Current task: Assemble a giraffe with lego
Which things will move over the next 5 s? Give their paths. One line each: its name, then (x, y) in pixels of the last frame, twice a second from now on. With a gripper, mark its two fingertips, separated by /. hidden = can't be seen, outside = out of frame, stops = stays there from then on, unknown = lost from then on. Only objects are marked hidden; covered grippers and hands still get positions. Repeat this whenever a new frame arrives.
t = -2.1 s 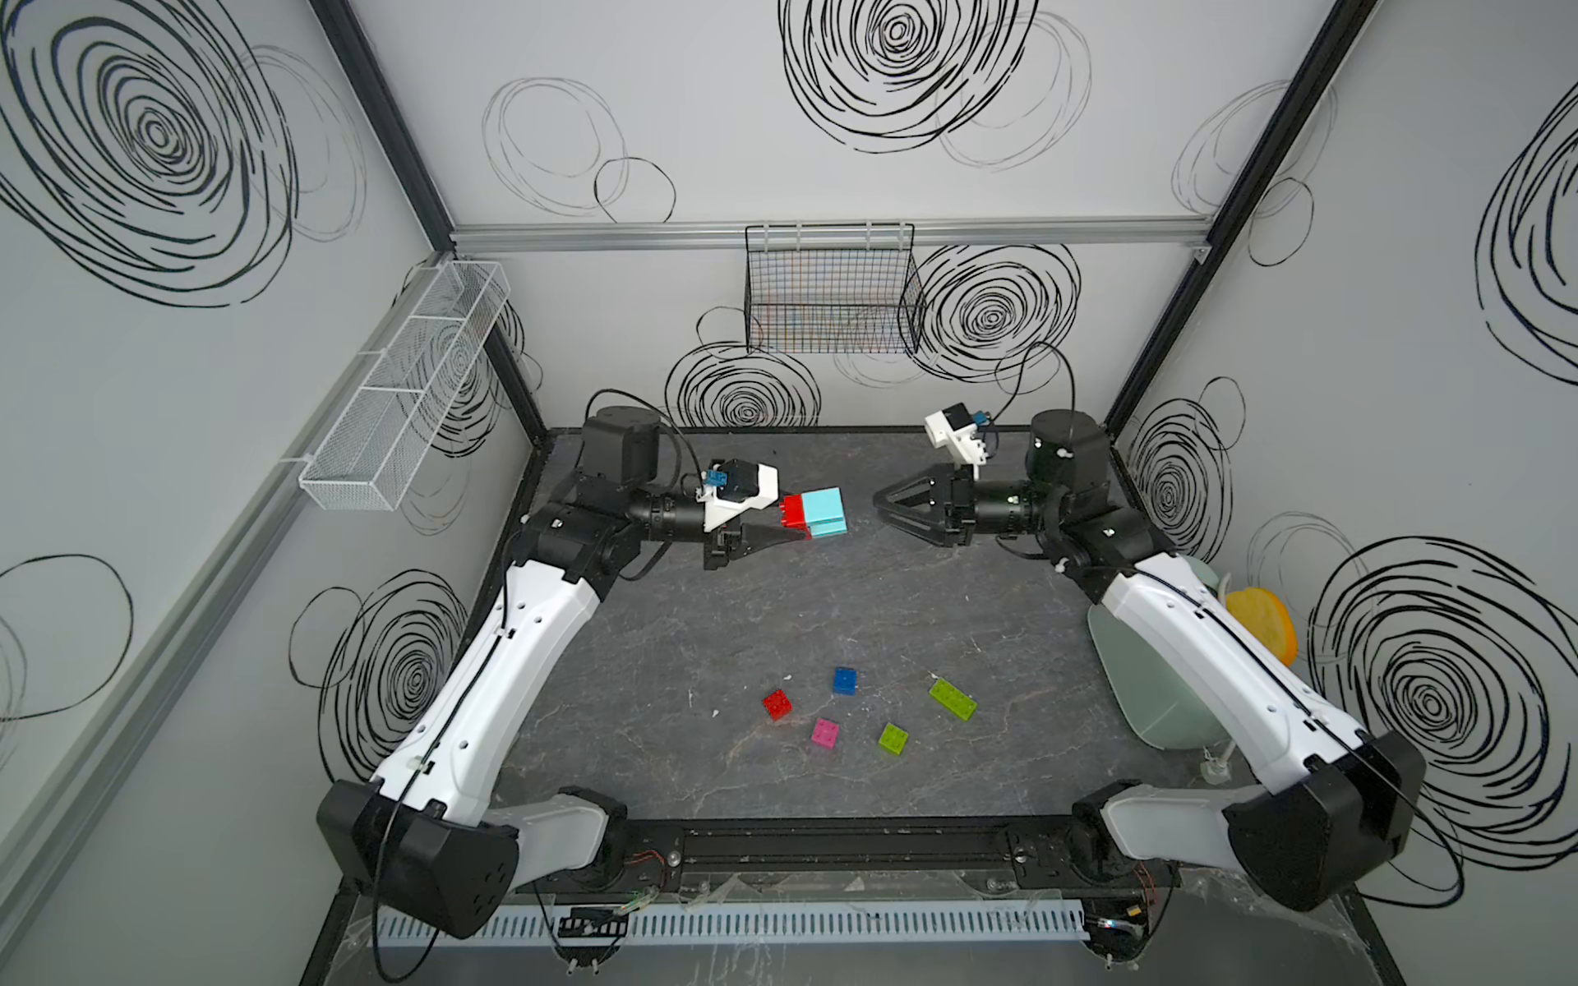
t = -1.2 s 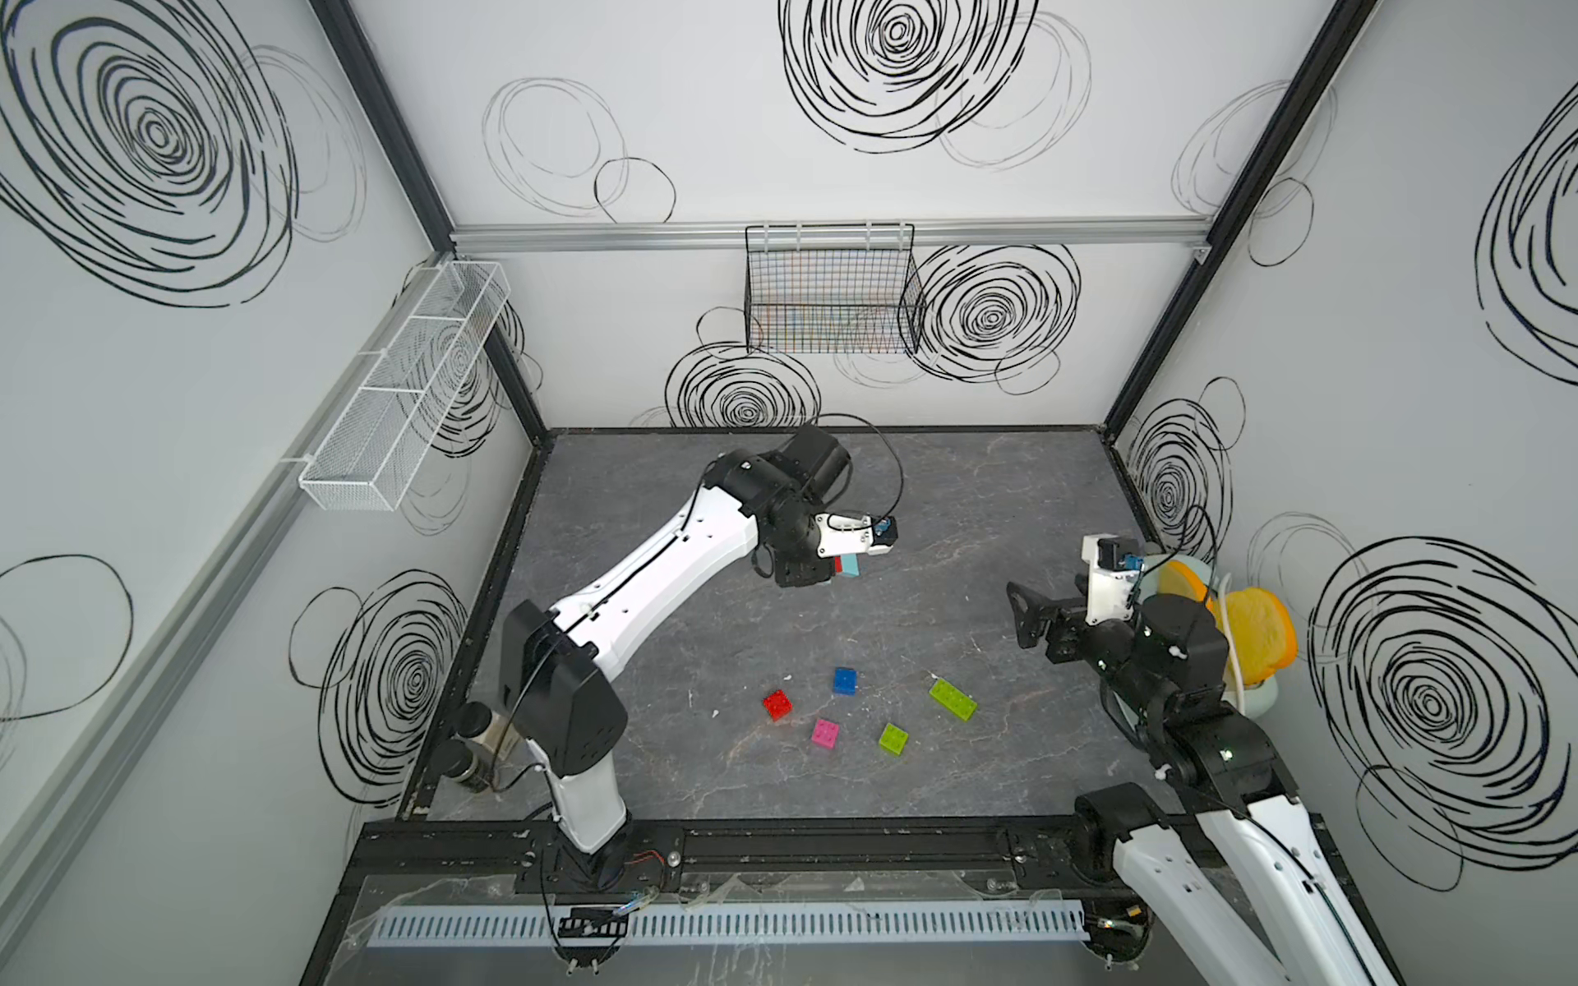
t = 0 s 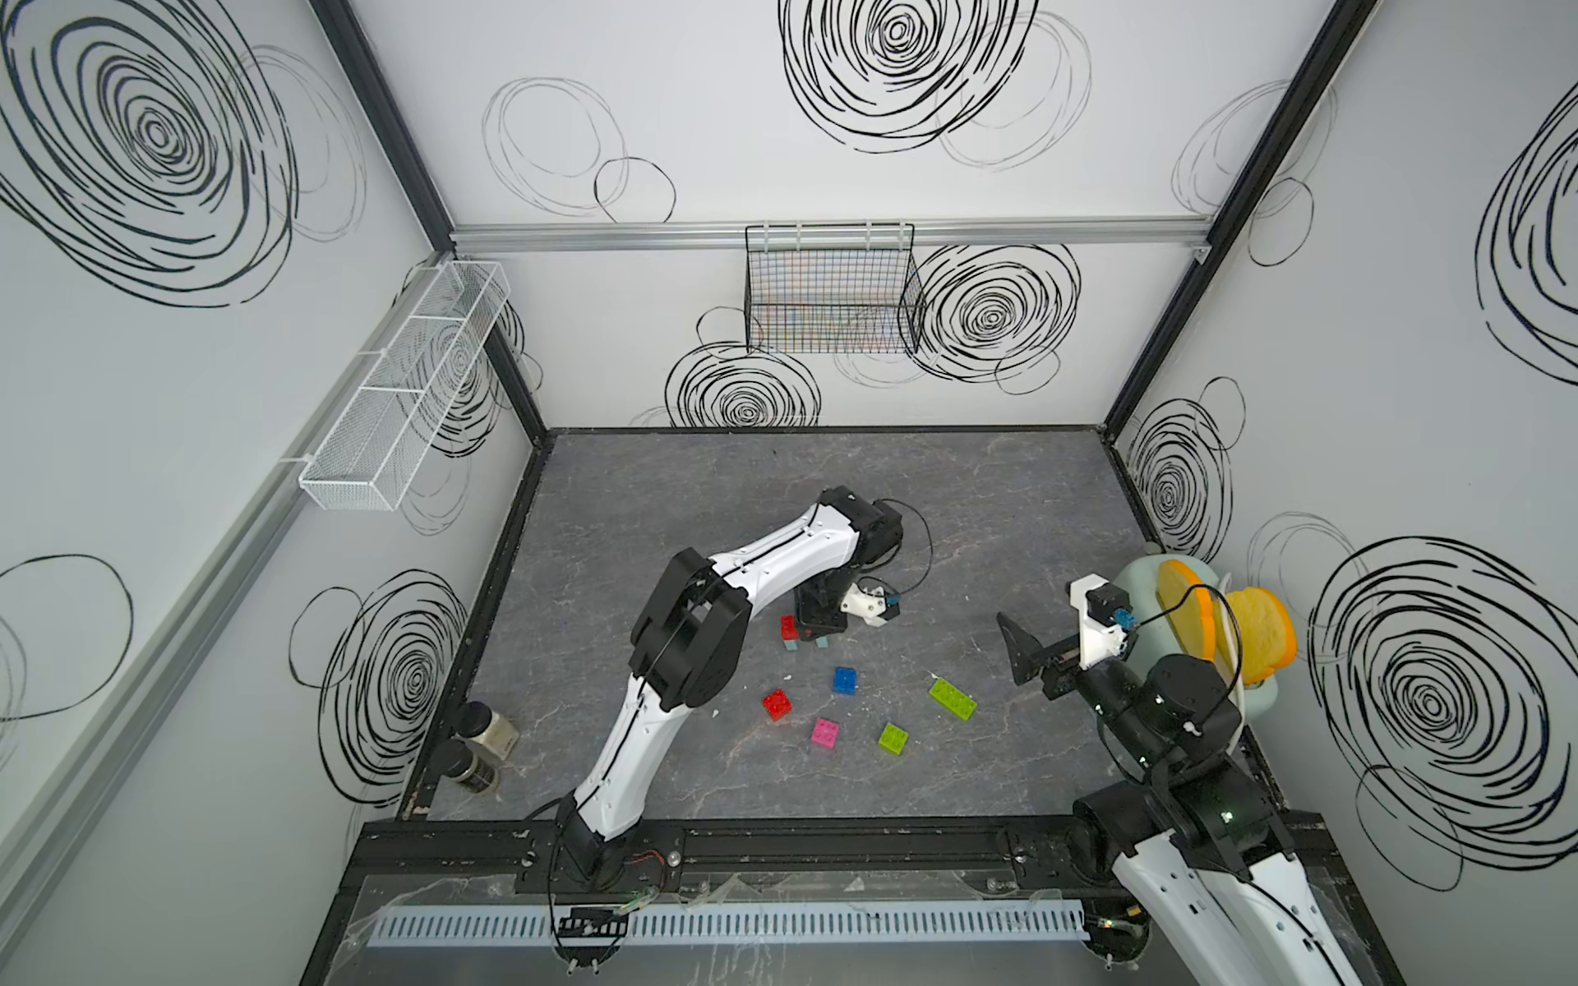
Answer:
blue lego brick: (843, 680) (843, 680) (843, 680) (843, 680) (843, 680) (843, 680) (843, 680) (843, 680) (843, 680) (843, 680) (820, 631)
robot's left gripper: (804, 620)/(806, 638) (805, 627)/(806, 645) (808, 609)/(813, 661) (803, 547)/(814, 610) (728, 610)/(753, 675) (712, 617)/(745, 674) stops
robot's right gripper: (997, 615)/(1062, 586) (998, 615)/(1063, 586) (998, 615)/(1062, 585) (992, 618)/(1055, 586) (941, 655)/(988, 607) (891, 725)/(912, 659) (845, 701)/(851, 661) (850, 698)/(857, 664) (842, 698)/(847, 668) (846, 696)/(848, 677) (823, 631)/(822, 611)

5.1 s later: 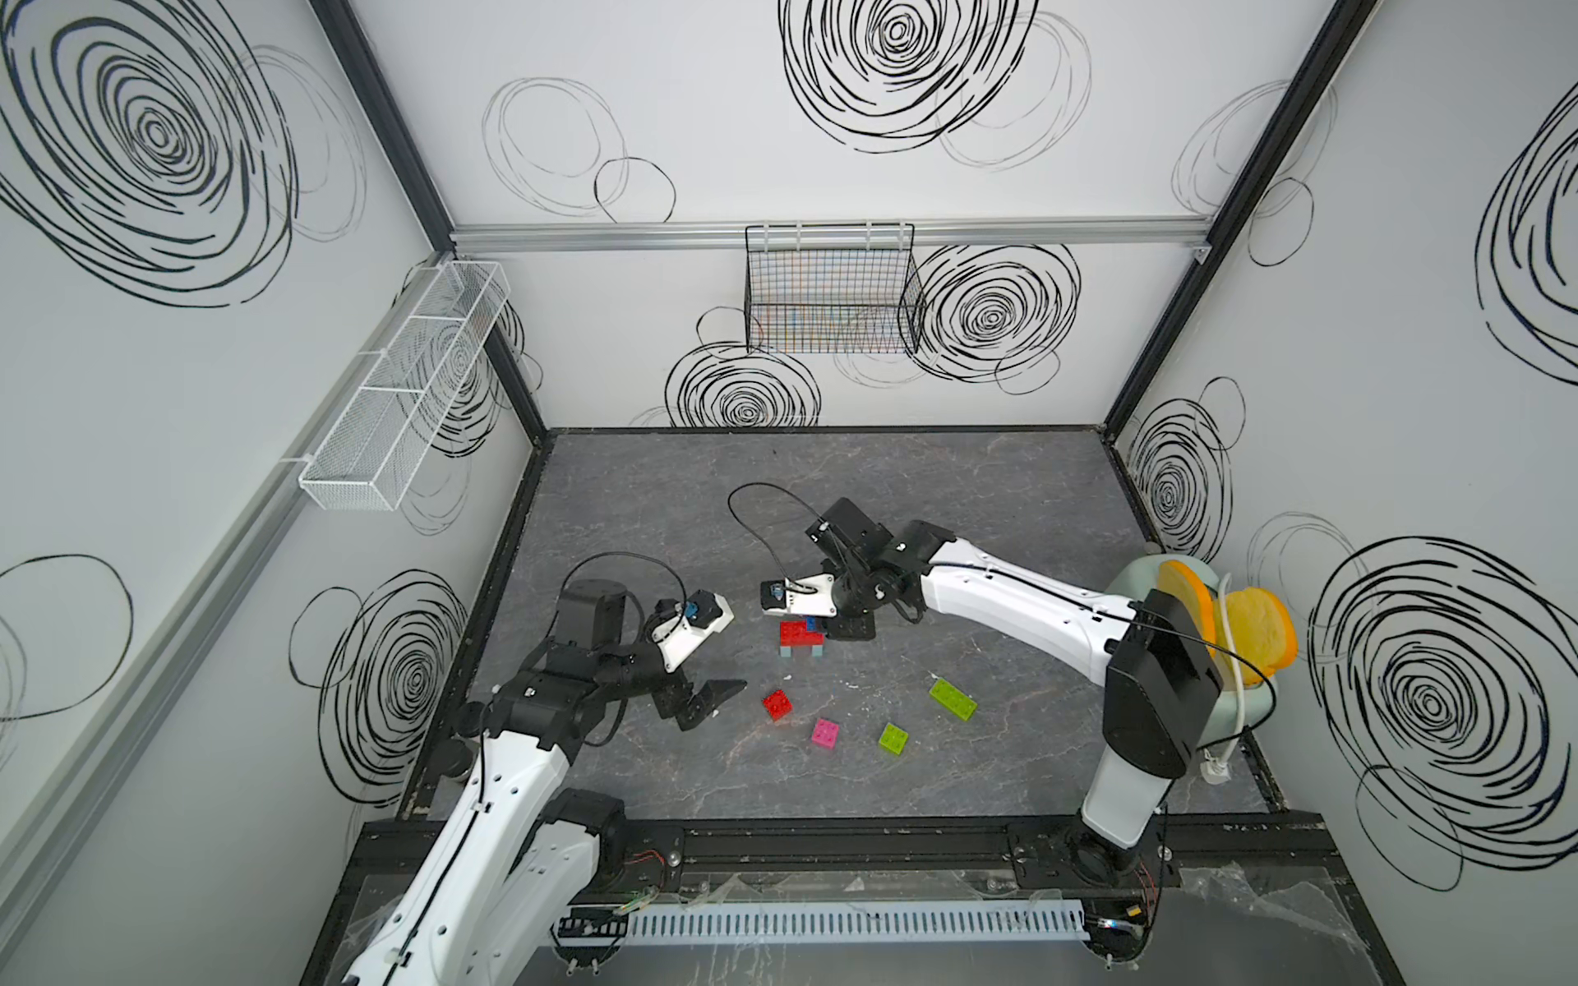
robot's right gripper: (820, 627)/(819, 608) (817, 624)/(815, 605) (815, 632)/(813, 614) (815, 631)/(814, 613) (815, 632)/(814, 614) (813, 635)/(814, 595) (817, 651)/(824, 603) (824, 758)/(837, 693) (816, 762)/(836, 713) (824, 751)/(840, 715) (820, 748)/(831, 721)

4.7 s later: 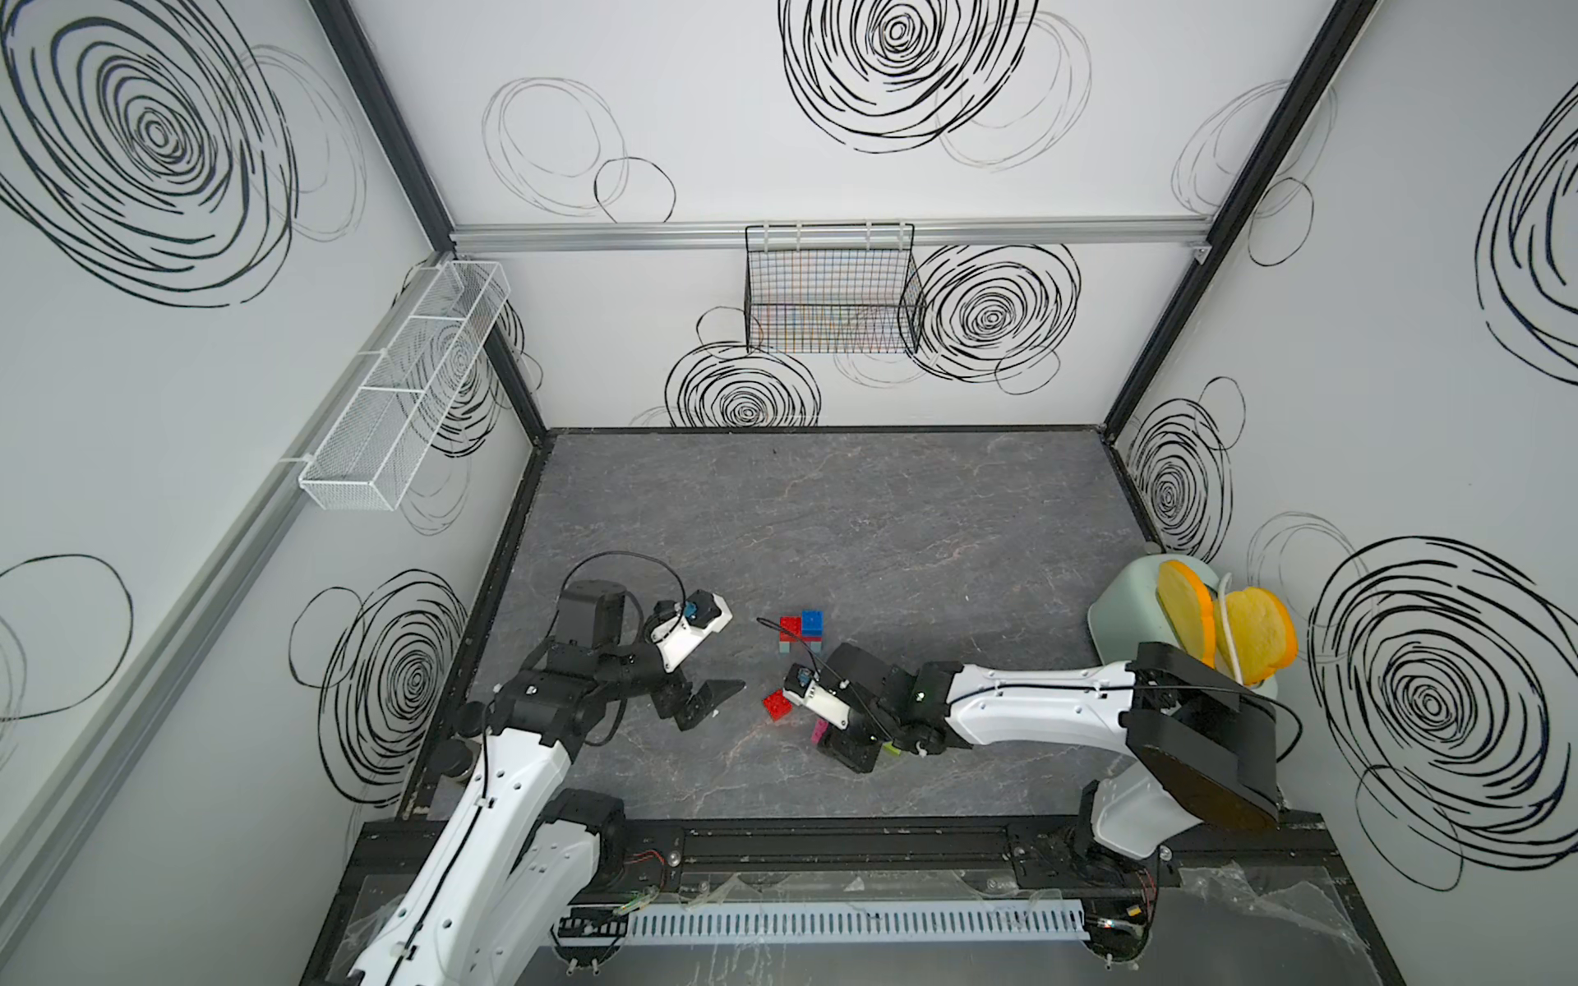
pink lego brick: (824, 732) (824, 732) (829, 702) (846, 626) (824, 614) (811, 608) stops
robot's right gripper: (821, 751)/(836, 718) (821, 745)/(829, 725) (830, 718)/(837, 698) (844, 641)/(847, 620) (823, 609)/(822, 589) (815, 620)/(813, 602) stops

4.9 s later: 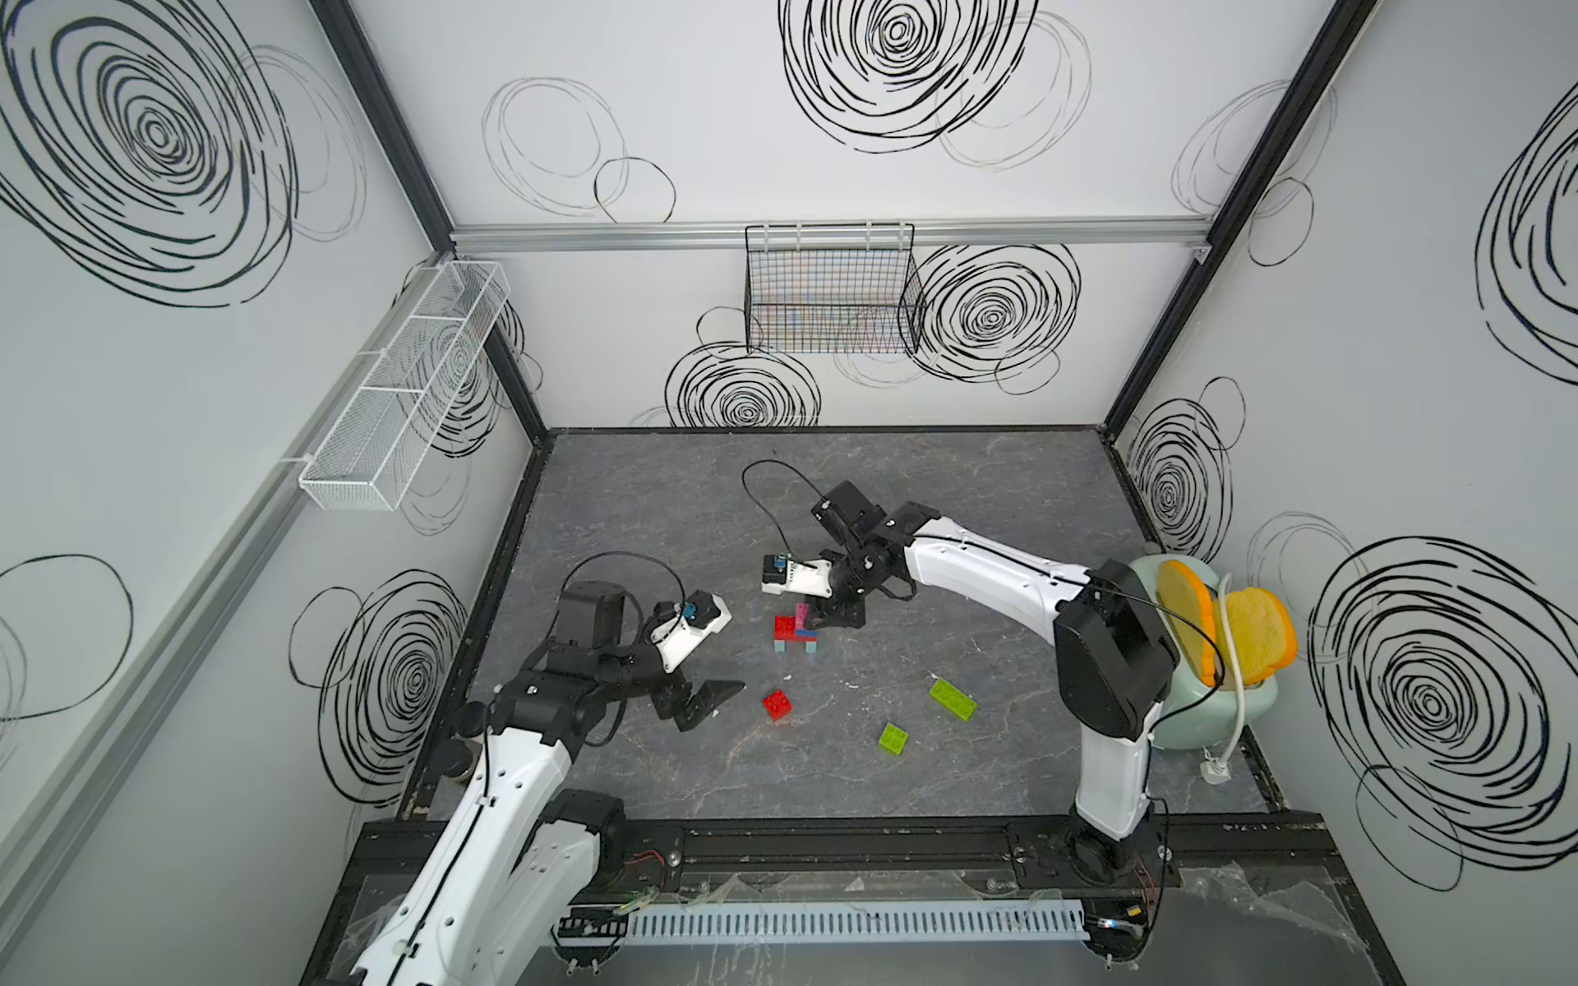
robot's right gripper: (810, 627)/(810, 609) (815, 635)/(817, 598) (848, 646)/(860, 595) (870, 696)/(898, 651) (879, 732)/(914, 698) (880, 757)/(910, 727) (878, 749)/(898, 729) (882, 749)/(896, 734) (870, 731)/(885, 716) (872, 658)/(886, 643) (836, 605)/(844, 586)

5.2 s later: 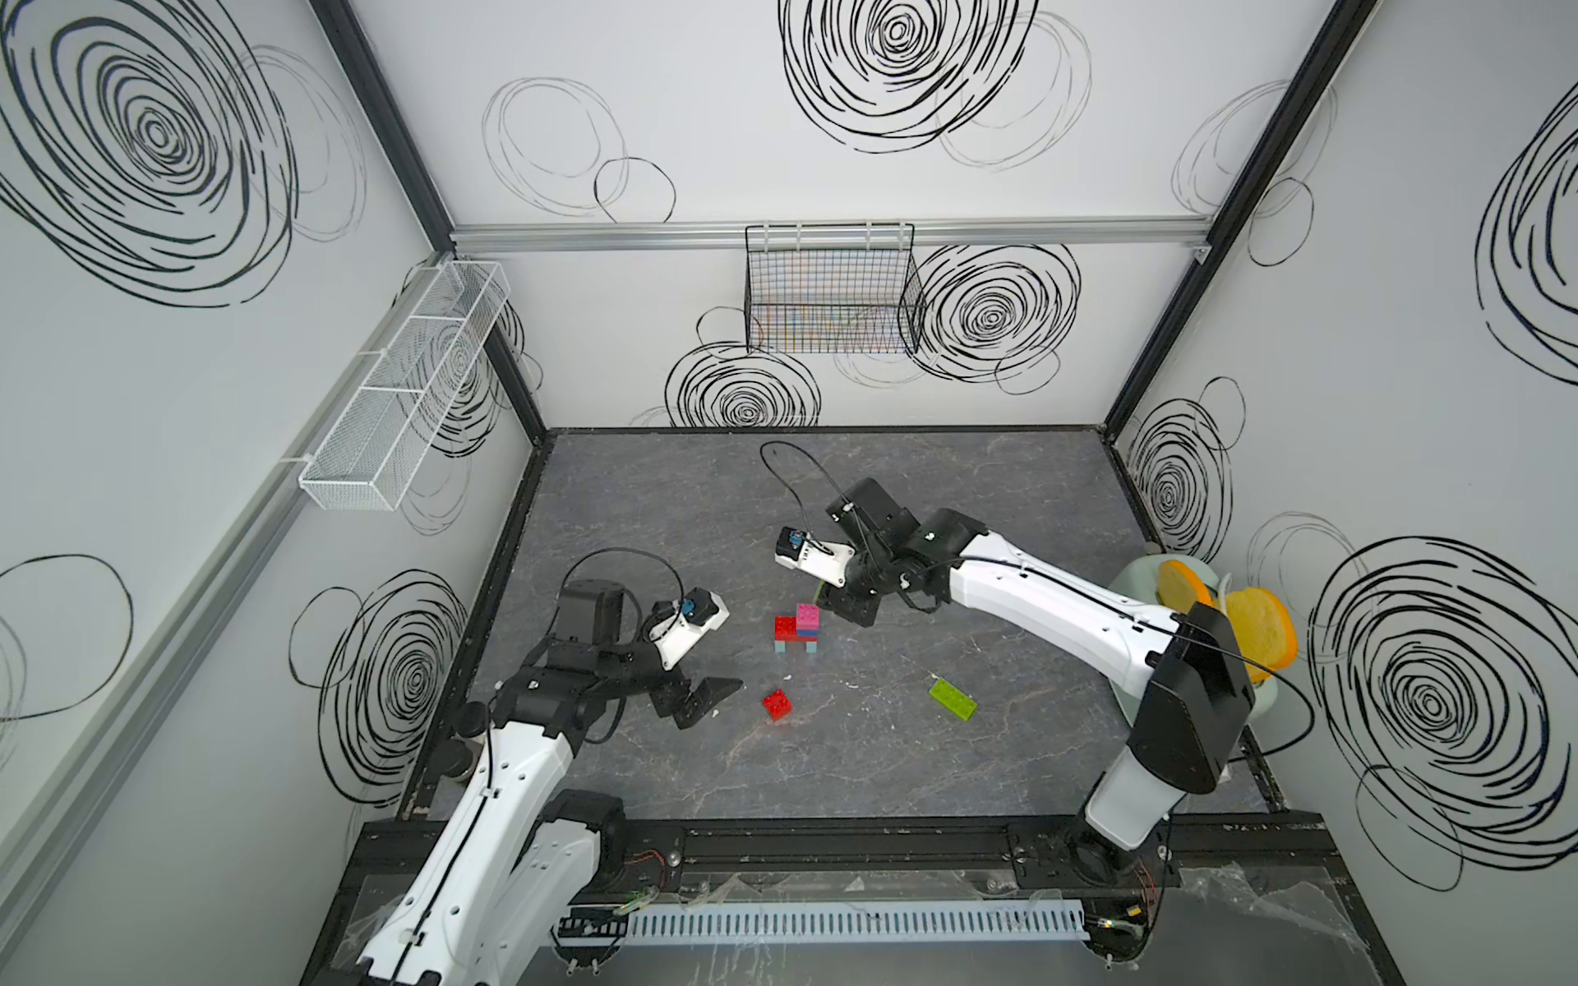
robot's right gripper: (822, 603)/(829, 584) (807, 617)/(808, 597) (803, 615)/(803, 595) (804, 619)/(804, 599) (810, 617)/(810, 597) (810, 617)/(810, 598) (804, 617)/(805, 597) (795, 616)/(797, 597) (809, 598)/(816, 556) (905, 666)/(921, 622) (950, 716)/(971, 651)

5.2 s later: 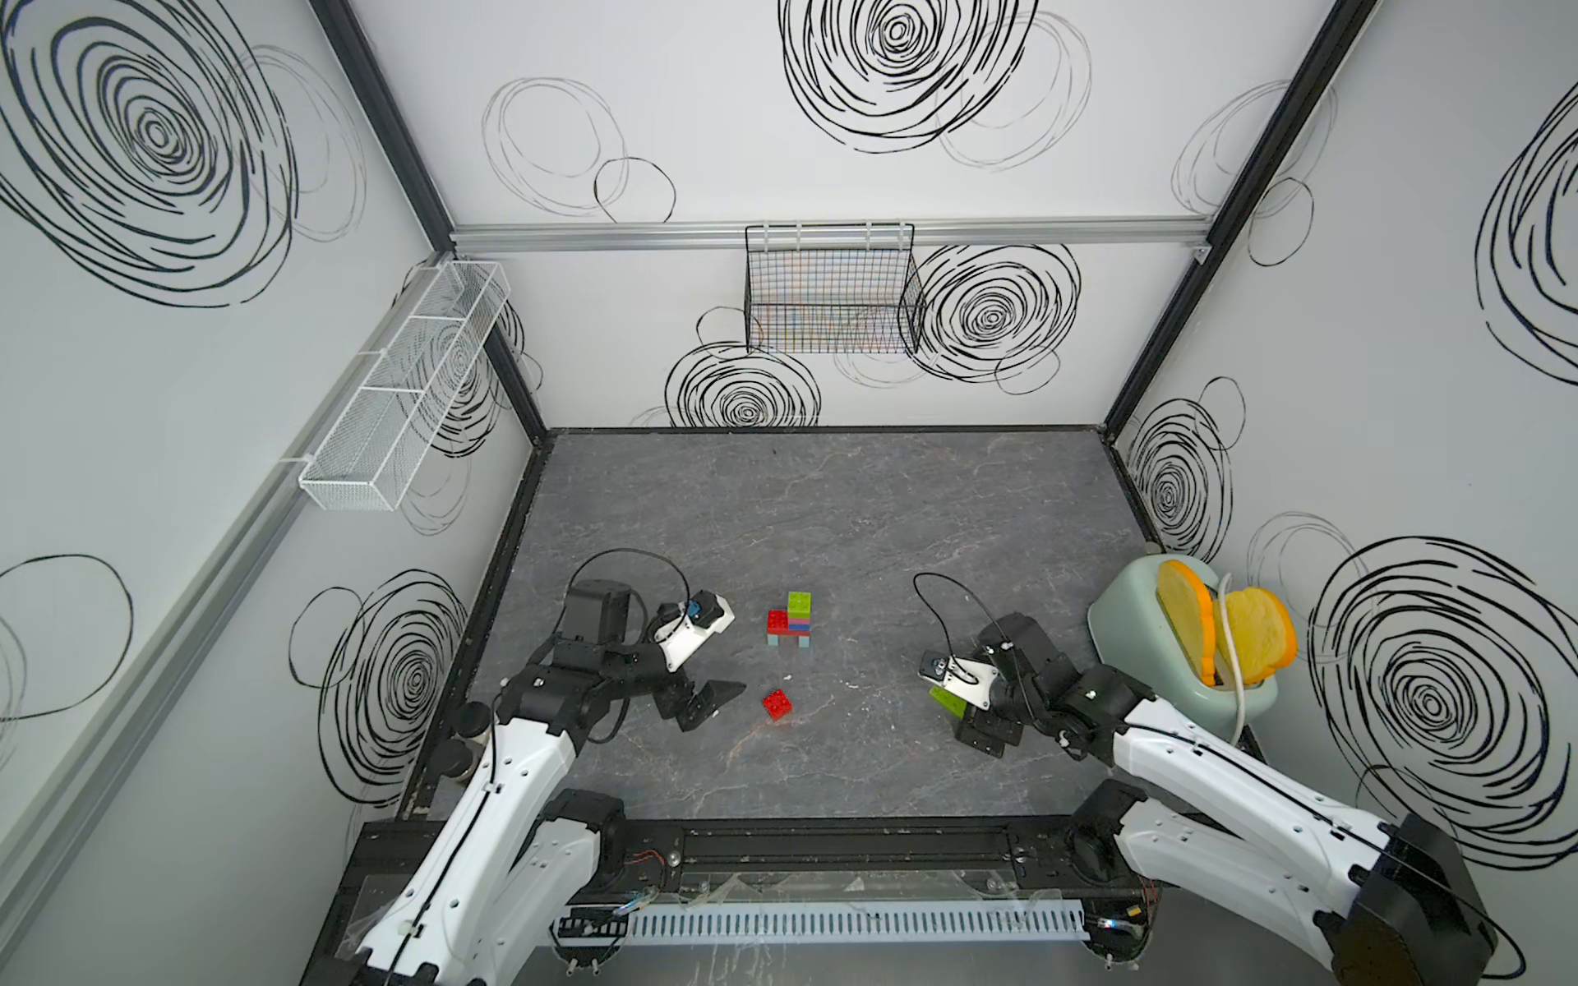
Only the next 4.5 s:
long lime green lego brick: (952, 698) (952, 698) (952, 698) (951, 697) (944, 695) (896, 651) (844, 640) (816, 636) (804, 633) (799, 628)
robot's left gripper: (716, 628)/(744, 685) (717, 628)/(745, 686) (718, 629)/(746, 687) (718, 629)/(746, 688) (717, 625)/(747, 682) (749, 591)/(783, 622) (790, 616)/(815, 627) (804, 623)/(813, 624) (798, 626)/(801, 626) (788, 614)/(790, 615)
robot's right gripper: (955, 726)/(974, 660) (952, 738)/(967, 675) (948, 715)/(963, 672) (948, 706)/(955, 684) (940, 705)/(946, 687) (891, 660)/(896, 642) (838, 647)/(841, 626) (812, 644)/(814, 623) (812, 653)/(819, 620) (844, 621)/(862, 606)

